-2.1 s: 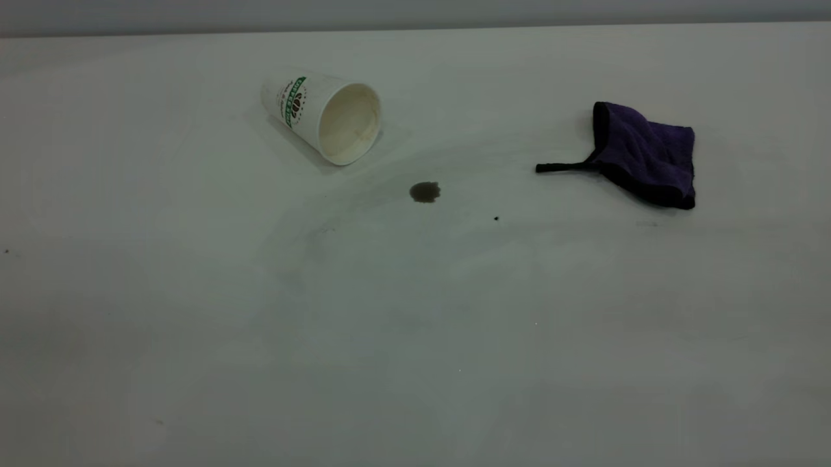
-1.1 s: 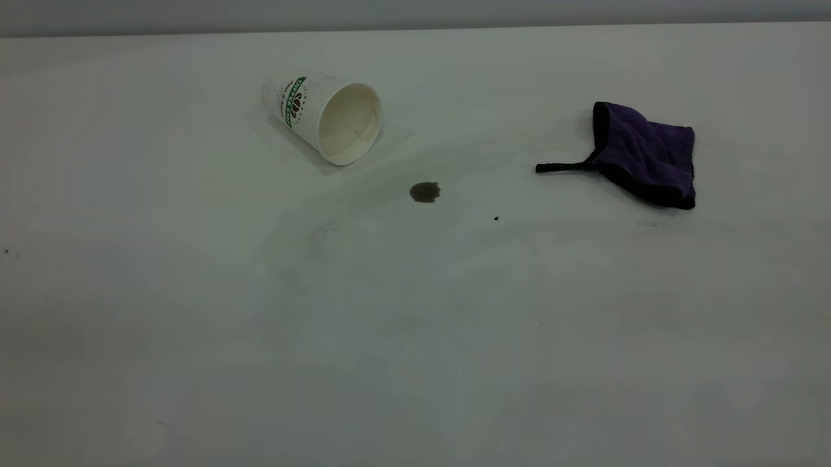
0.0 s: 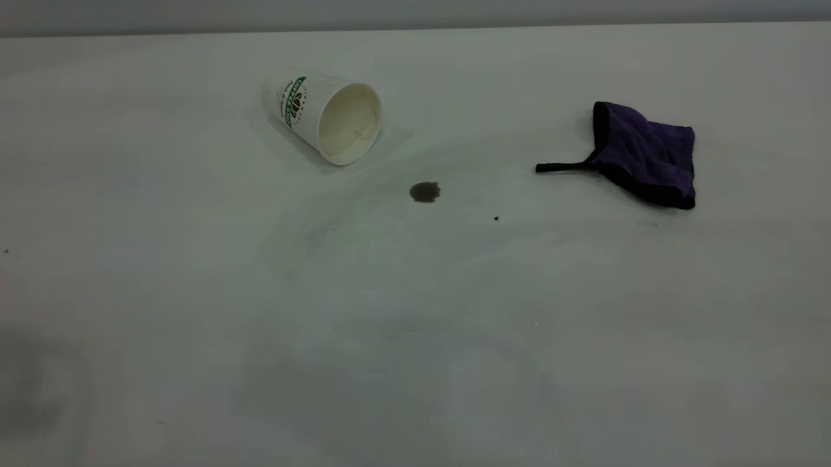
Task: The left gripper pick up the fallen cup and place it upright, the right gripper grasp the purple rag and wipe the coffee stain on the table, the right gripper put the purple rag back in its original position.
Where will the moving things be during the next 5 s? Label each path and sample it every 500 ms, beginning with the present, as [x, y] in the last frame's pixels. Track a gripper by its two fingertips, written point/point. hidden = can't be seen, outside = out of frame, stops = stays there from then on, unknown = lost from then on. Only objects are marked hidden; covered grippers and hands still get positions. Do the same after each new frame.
white paper cup: [325, 118] [325, 118] [325, 118] [325, 117] [326, 114] [336, 70] [345, 26] [350, 41] [354, 57] [358, 72] [358, 73]
robot's left gripper: outside outside [259, 3]/[313, 58] [319, 56]/[355, 106] [334, 68]/[347, 95] outside outside [336, 42]/[340, 42] [320, 30]/[361, 32] outside outside

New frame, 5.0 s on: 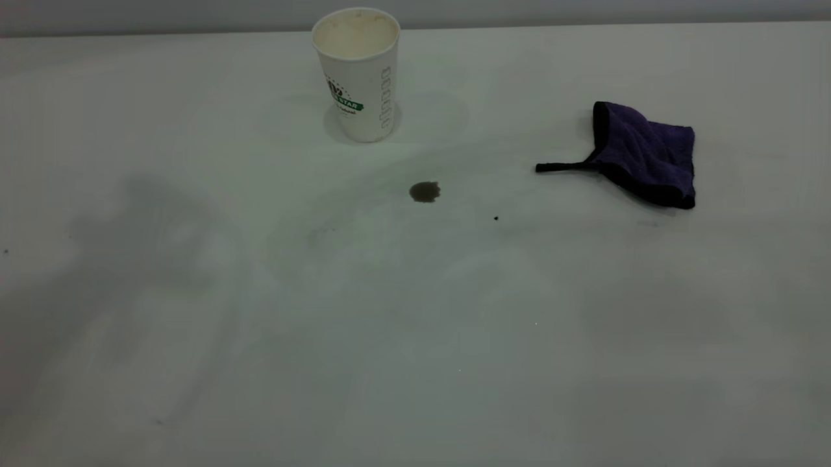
purple rag: [643, 154] [643, 154] [643, 154] [643, 154] [643, 154] [643, 154] [643, 154] [643, 154] [643, 154] [643, 154] [610, 166]
robot's right gripper: outside outside outside outside outside outside outside outside [678, 115]/[736, 98] [634, 138]/[682, 121] [639, 152]/[663, 144]

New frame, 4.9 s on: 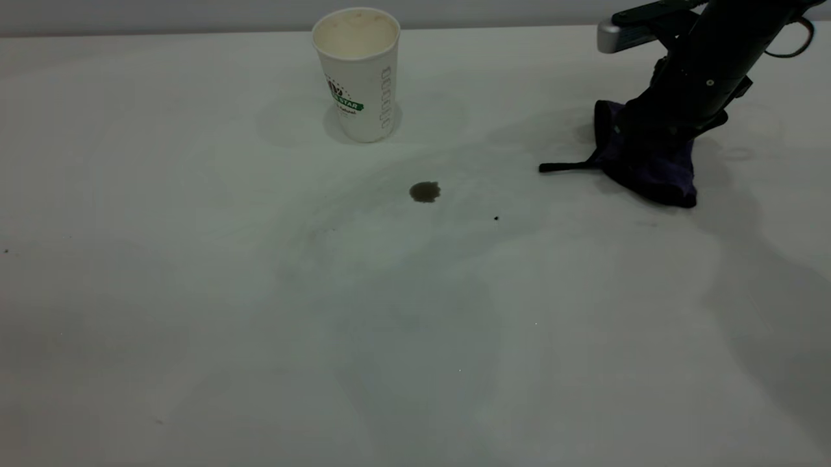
purple rag: [644, 154] [504, 205] [365, 257] [422, 192] [567, 135] [612, 140] [632, 143] stops
robot's right gripper: [637, 153]/[672, 140] [547, 178]/[553, 175] [345, 257]/[352, 253] [421, 188]/[428, 185] [591, 131]/[601, 131] [693, 11]/[758, 7] outside outside outside outside outside

